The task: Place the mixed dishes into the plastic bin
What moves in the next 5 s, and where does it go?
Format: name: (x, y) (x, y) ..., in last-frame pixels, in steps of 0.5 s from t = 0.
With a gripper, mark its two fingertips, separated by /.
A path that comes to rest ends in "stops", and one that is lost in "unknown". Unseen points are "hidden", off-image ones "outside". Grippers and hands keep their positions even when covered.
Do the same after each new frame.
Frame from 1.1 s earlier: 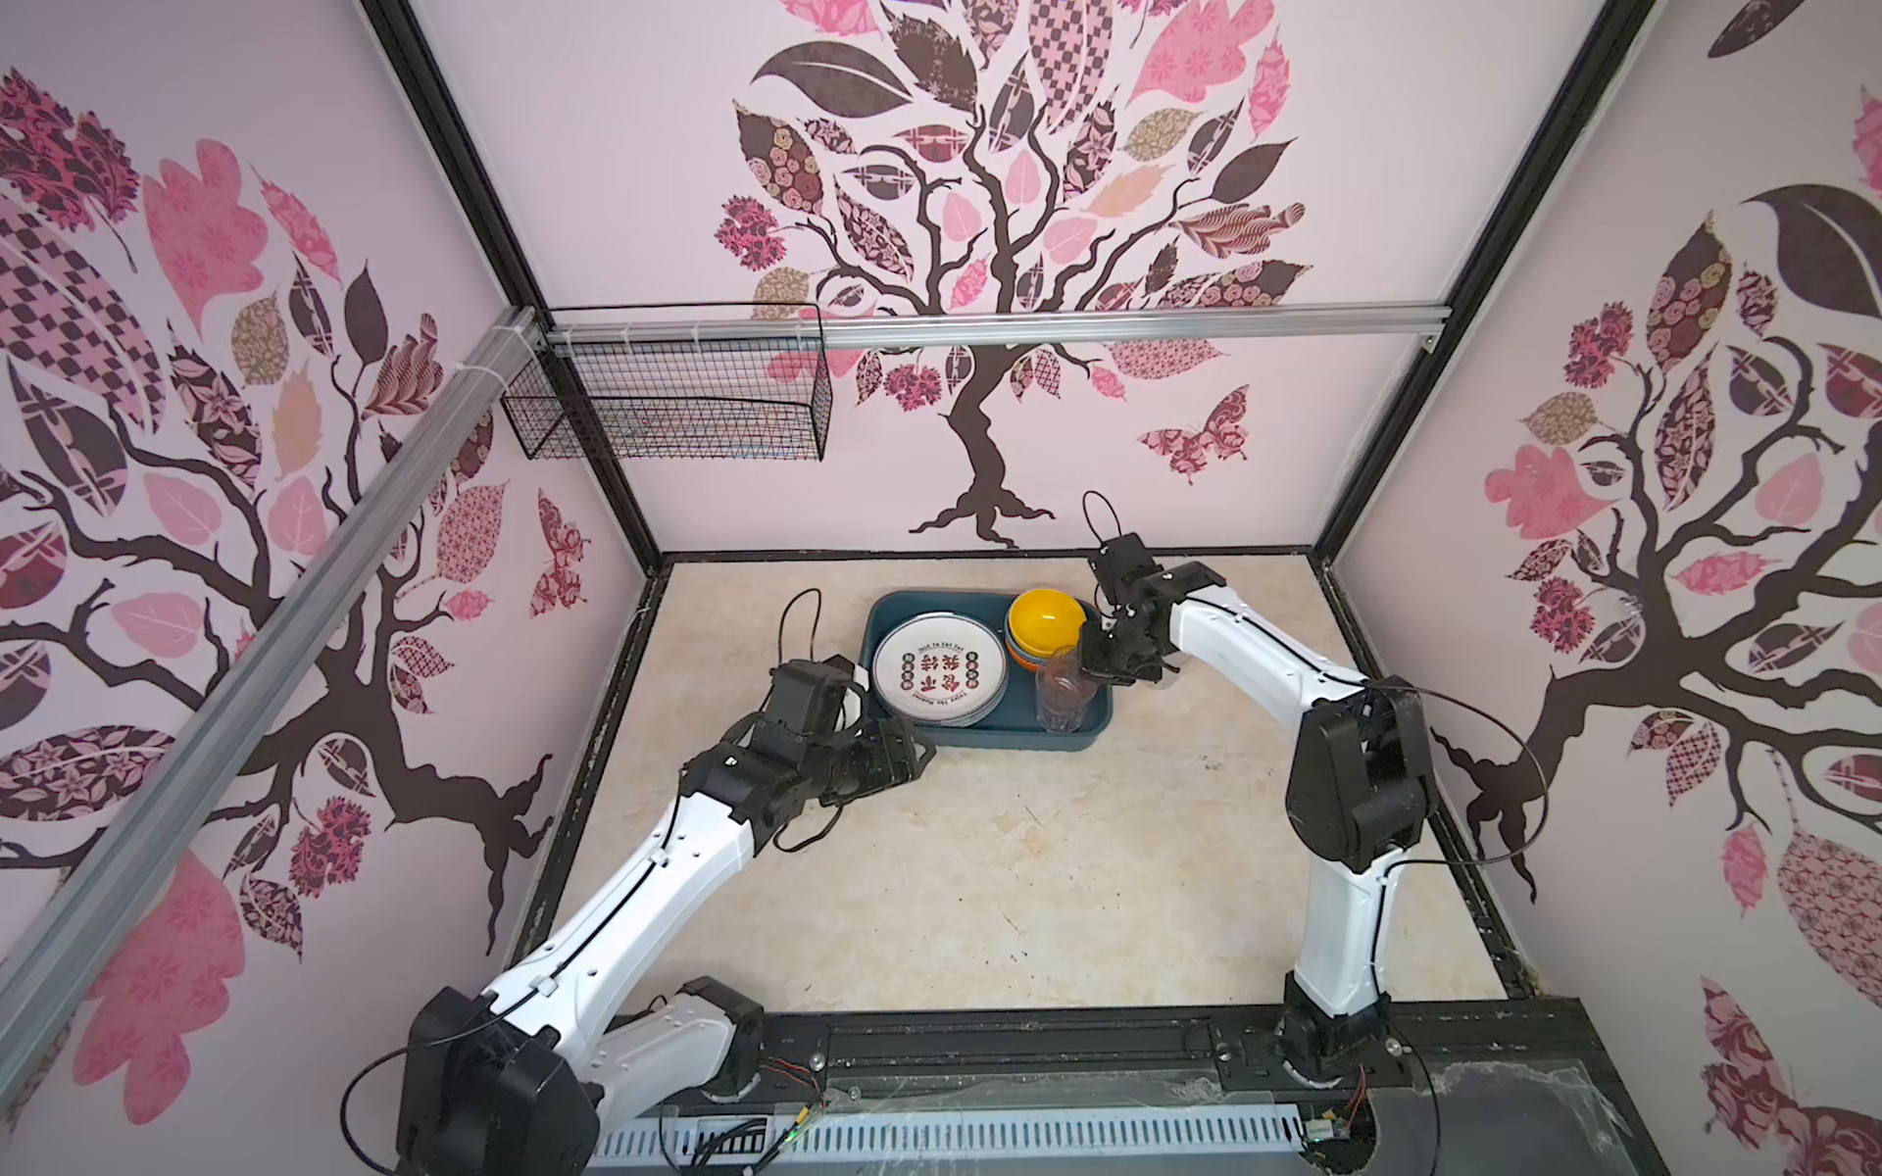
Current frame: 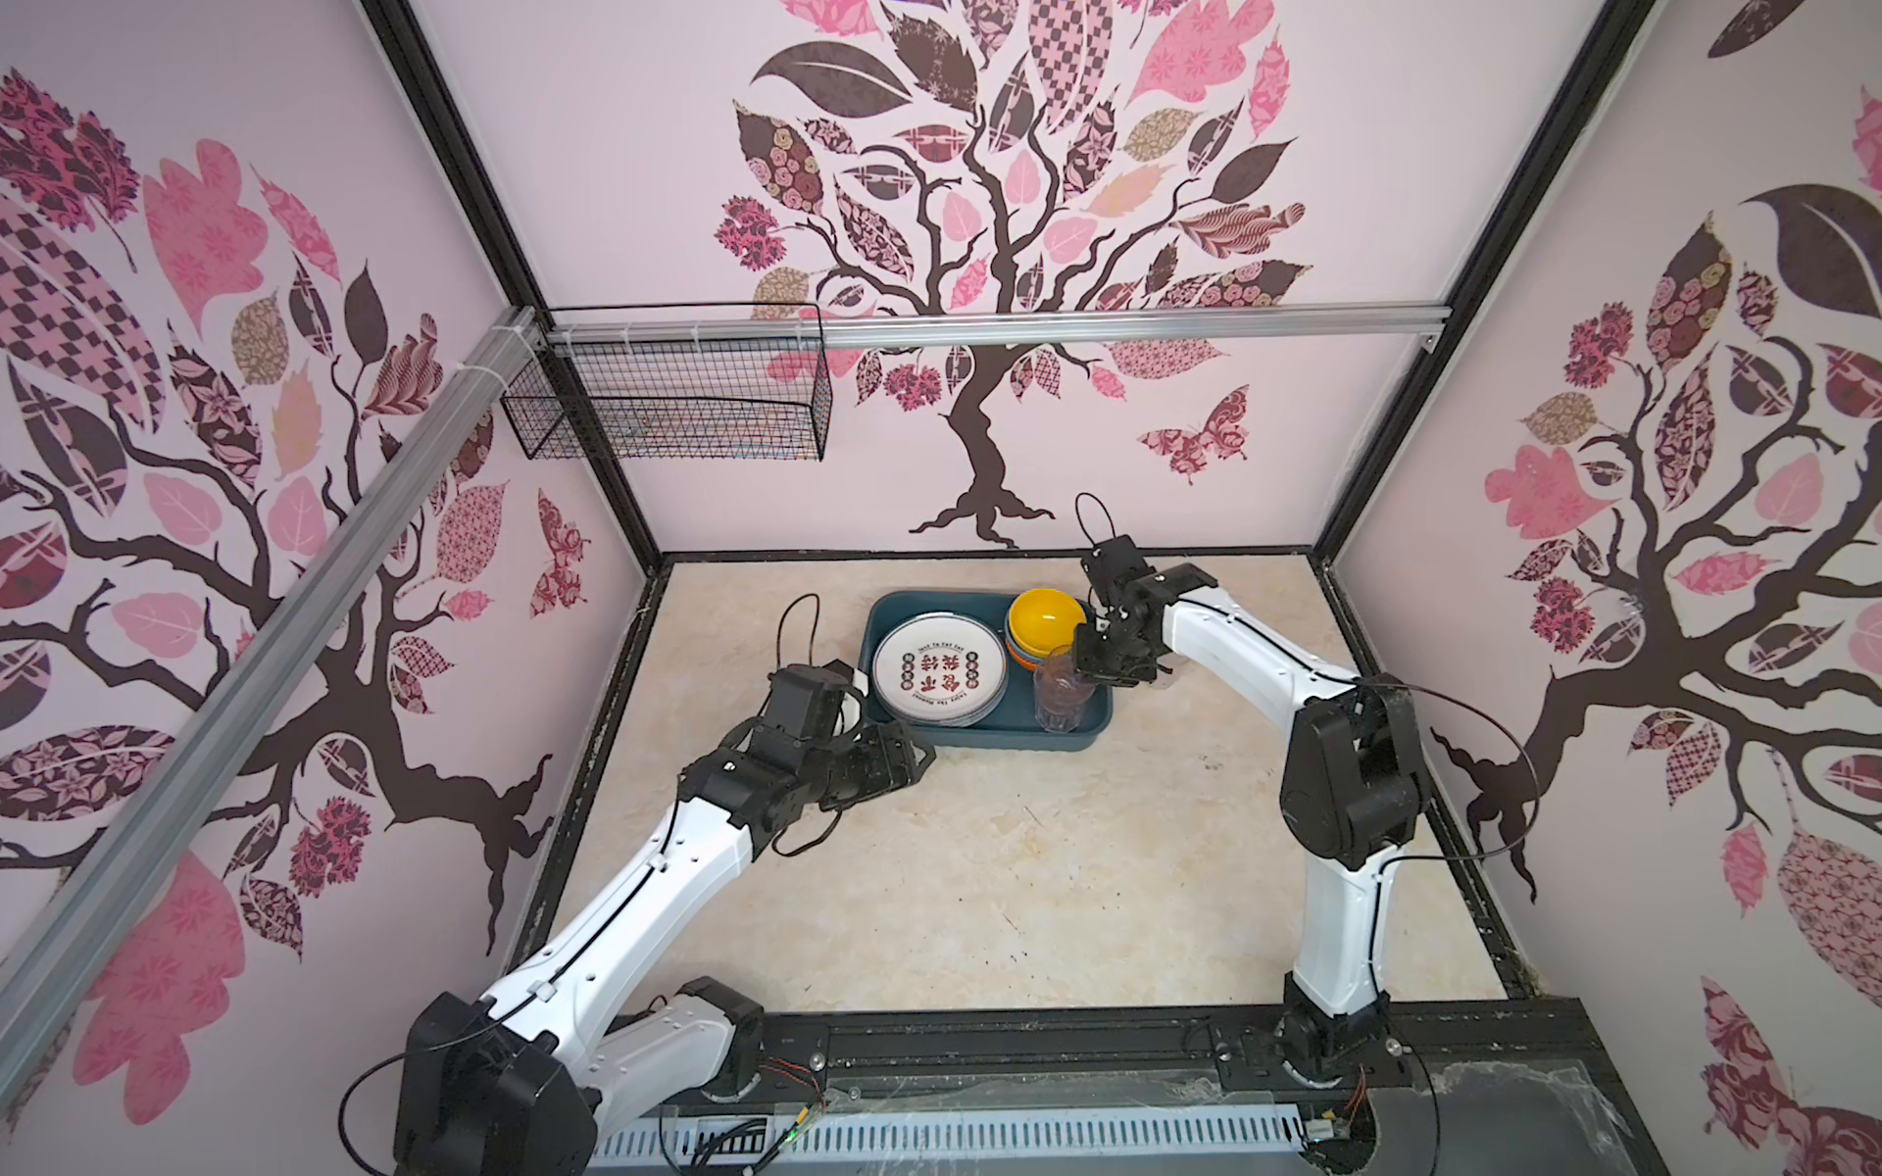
frosted clear plastic cup: (1156, 656) (1156, 656) (1156, 656) (1156, 656) (1156, 656) (1153, 654) (1151, 655) (1155, 665) (1167, 650) (1141, 644) (1114, 638)
robot's left gripper: (887, 771)/(933, 754) (899, 774)/(942, 757) (938, 757)/(981, 743) (966, 732)/(1010, 720) (969, 729)/(1014, 718) (970, 727)/(1014, 716) (969, 727)/(1012, 716) (966, 732)/(1010, 721) (958, 735)/(1001, 723) (928, 732)/(970, 718) (900, 743)/(943, 727)
robot's right gripper: (1082, 676)/(1100, 679) (1093, 670)/(1119, 674) (1145, 662)/(1174, 674) (1171, 643)/(1198, 662) (1173, 643)/(1198, 664) (1173, 651)/(1190, 665) (1177, 663)/(1181, 667) (1186, 676)/(1189, 678) (1196, 660)/(1199, 662) (1167, 659)/(1170, 660) (1149, 649)/(1153, 651)

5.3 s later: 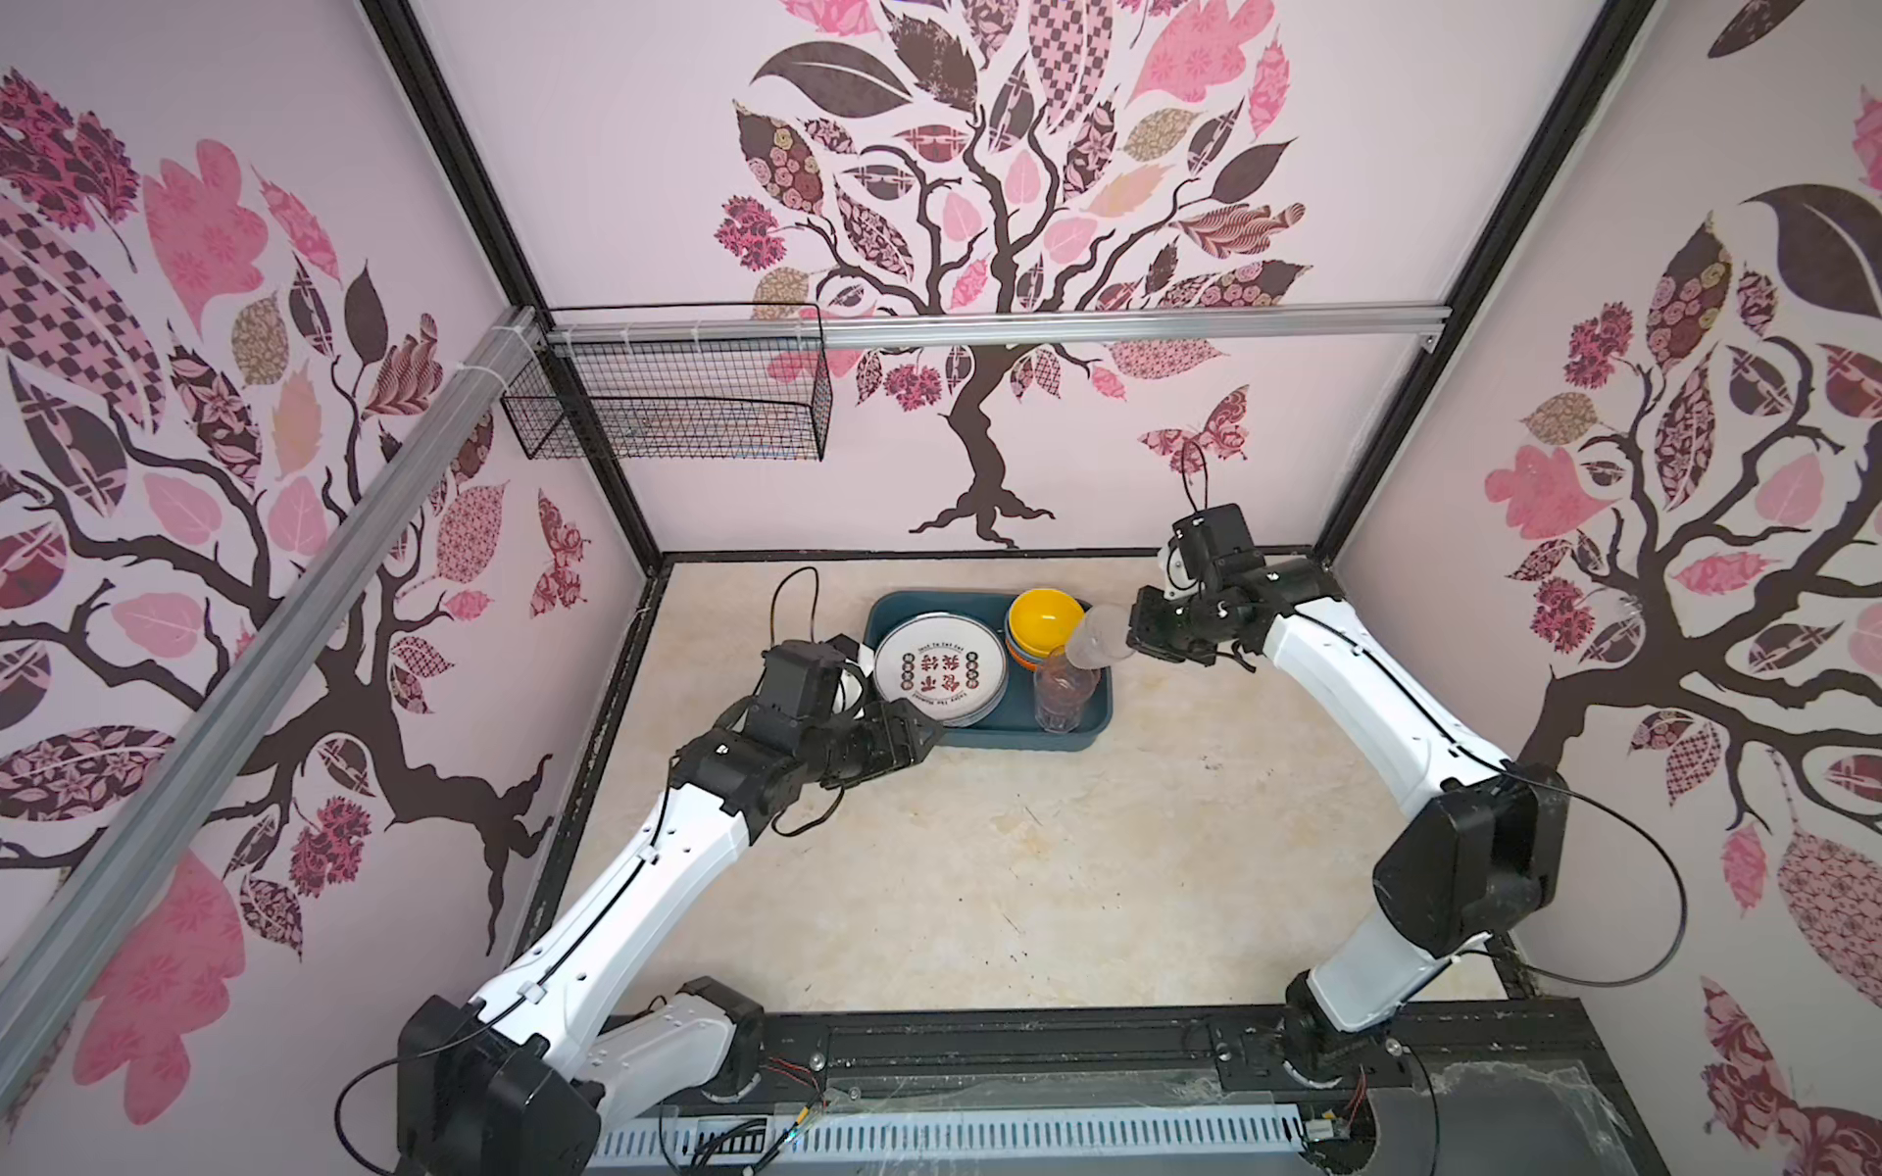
frosted clear plastic cup: (1100, 635) (1084, 648) (1079, 653) (1078, 660) stops
robot's left gripper: (897, 747)/(940, 731) (893, 753)/(936, 736) (891, 756)/(934, 739) (889, 759)/(932, 741) (889, 762)/(932, 745) (889, 760)/(932, 743) (874, 758)/(923, 738) (809, 688)/(879, 662) (674, 686)/(757, 662) (681, 733)/(752, 709) (703, 715)/(773, 699)
robot's right gripper: (1129, 639)/(1132, 641) (1115, 650)/(1118, 651) (1110, 651)/(1114, 652) (1108, 654)/(1111, 655) (1104, 657)/(1108, 657) (1094, 660)/(1111, 664) (1098, 658)/(1134, 667) (1124, 646)/(1193, 660) (1235, 679)/(1313, 705) (1248, 713)/(1323, 742) (1220, 694)/(1293, 710)

